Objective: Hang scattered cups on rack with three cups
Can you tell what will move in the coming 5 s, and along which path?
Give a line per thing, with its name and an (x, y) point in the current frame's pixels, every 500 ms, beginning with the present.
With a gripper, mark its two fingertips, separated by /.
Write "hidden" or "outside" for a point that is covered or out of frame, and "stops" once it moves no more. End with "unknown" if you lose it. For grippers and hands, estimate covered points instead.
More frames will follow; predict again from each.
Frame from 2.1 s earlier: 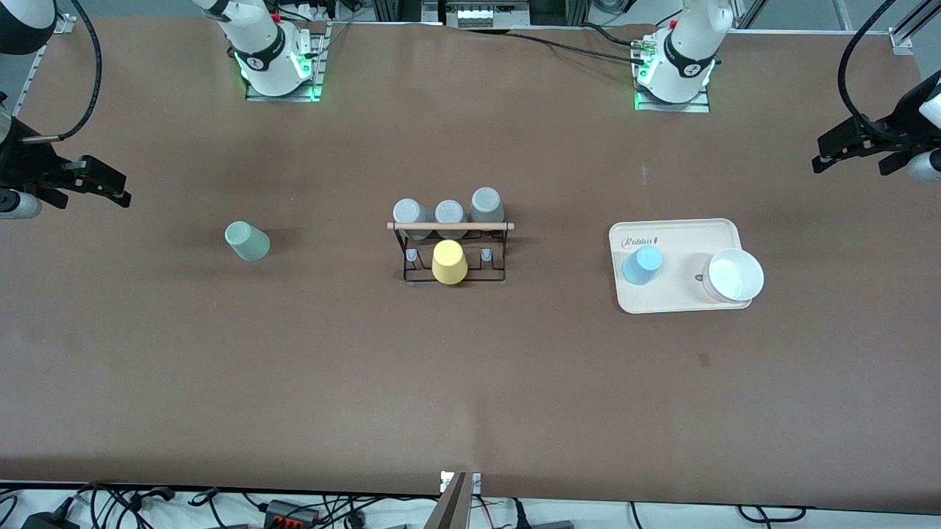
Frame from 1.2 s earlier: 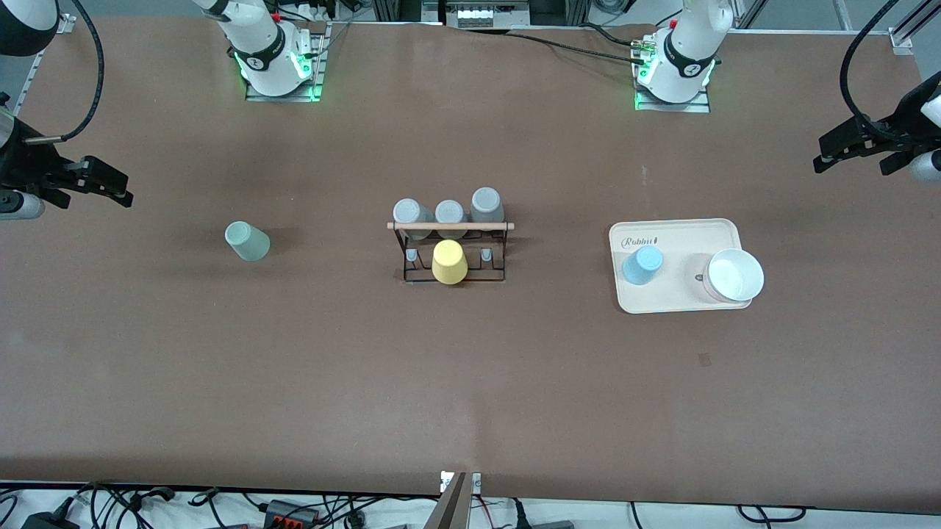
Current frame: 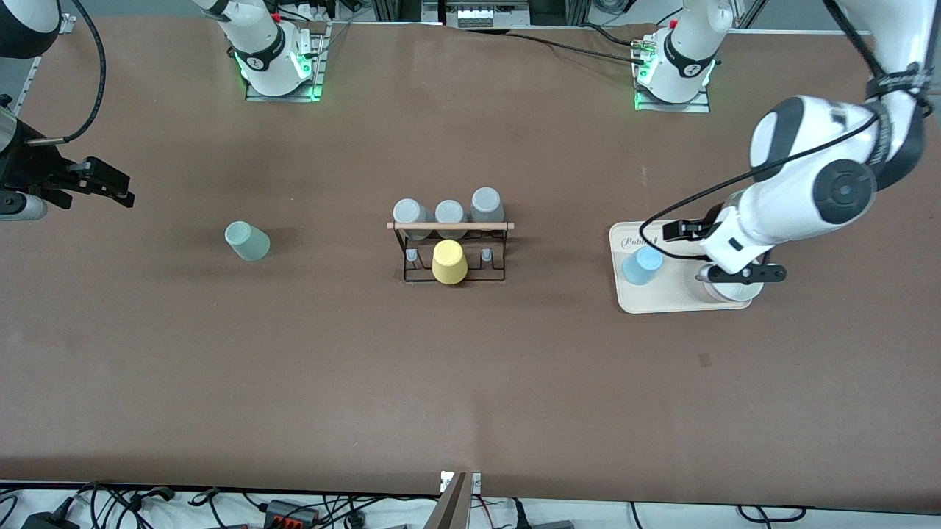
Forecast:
blue cup: (643, 264) (643, 264) (643, 264) (643, 264) (652, 274) (628, 275) (573, 268) (518, 260) (504, 261) (491, 261) (484, 263)
robot's left gripper: (667, 238)/(711, 238) (642, 258)/(681, 255) (628, 257)/(665, 253) (631, 257)/(659, 255) (639, 266)/(664, 264) (641, 265)/(669, 259) (567, 254)/(595, 243) (505, 246)/(533, 233) (478, 242)/(504, 229) (476, 247)/(501, 234) (472, 253)/(497, 240)

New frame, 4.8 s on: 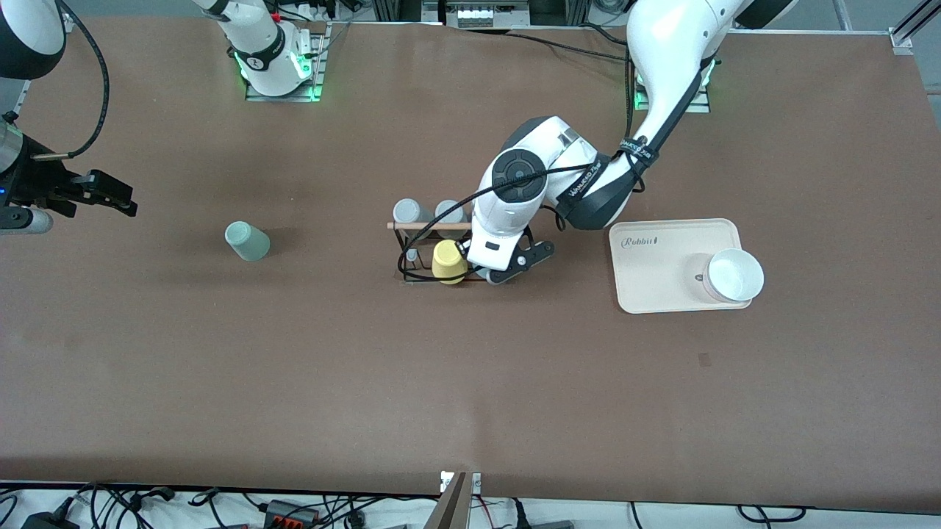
pale green cup: (247, 241) (247, 241) (247, 241) (247, 241) (247, 241) (247, 241) (247, 241) (247, 241) (250, 241) (246, 245) (273, 254)
robot's left gripper: (473, 252)/(497, 239) (470, 257)/(495, 243) (466, 260)/(501, 241) (511, 261)/(550, 241) (630, 272)/(674, 246) (762, 258)/(814, 242) (810, 219)/(868, 214) (822, 167)/(885, 169) (827, 167)/(892, 168) (837, 175)/(903, 175) (836, 166)/(903, 166)
robot's right gripper: (76, 212)/(132, 211) (80, 214)/(136, 213) (105, 226)/(157, 225) (127, 233)/(176, 232) (156, 250)/(202, 248) (190, 249)/(231, 246) (210, 242)/(249, 239) (220, 242)/(258, 239) (226, 241)/(258, 239) (225, 238)/(252, 236) (242, 258)/(272, 252)

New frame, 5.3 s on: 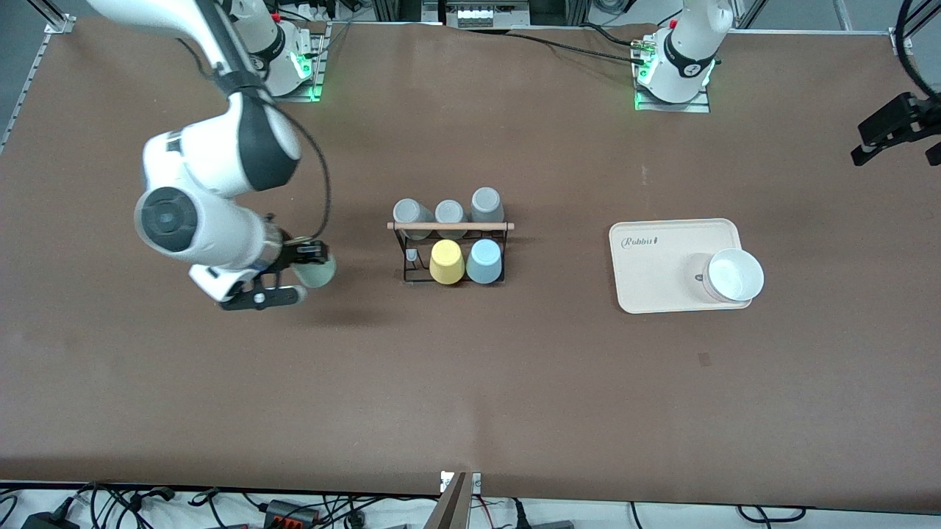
pale green cup: (312, 264) (366, 256) (396, 252) (405, 252) (408, 253) (410, 257) stops
robot's right gripper: (287, 262)/(318, 259) (353, 244)/(385, 246) (377, 243)/(409, 247) (386, 241)/(416, 246) (388, 245)/(418, 250) (390, 248)/(419, 253) (393, 250)/(421, 255) (388, 249)/(426, 258) (363, 259)/(407, 271) (243, 284)/(292, 296) (104, 287)/(159, 294)

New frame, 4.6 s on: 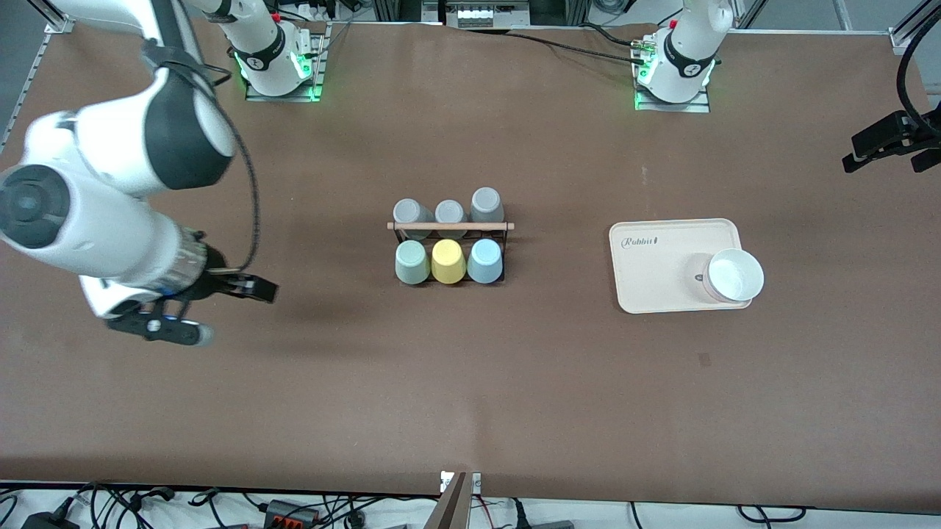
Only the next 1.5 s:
robot's right gripper: (214, 286)/(265, 297) (81, 282)/(137, 290) (35, 262)/(97, 264) (53, 238)/(112, 239)

